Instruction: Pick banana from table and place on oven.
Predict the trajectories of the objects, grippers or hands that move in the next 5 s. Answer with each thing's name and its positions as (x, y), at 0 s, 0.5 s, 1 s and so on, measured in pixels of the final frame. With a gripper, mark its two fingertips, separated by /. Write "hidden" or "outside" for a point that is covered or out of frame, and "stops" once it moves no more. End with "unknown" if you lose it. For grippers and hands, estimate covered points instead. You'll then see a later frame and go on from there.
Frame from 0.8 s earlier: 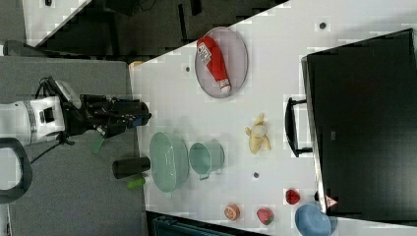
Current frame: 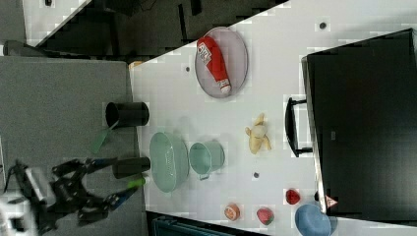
yellow plush peeled banana: (258, 135) (258, 135) (258, 135) (258, 135) (258, 134) (257, 133) (239, 132) (203, 128) (224, 127) (245, 126) (271, 125)
black robot gripper: (117, 160)/(138, 188) (155, 149)/(175, 174) (193, 138)/(211, 161) (231, 128)/(247, 147) (239, 131)/(253, 146) (245, 134)/(257, 145) (231, 135)/(242, 143) (195, 132)/(208, 140) (215, 130)/(228, 140) (235, 129)/(249, 141) (260, 129)/(275, 142)

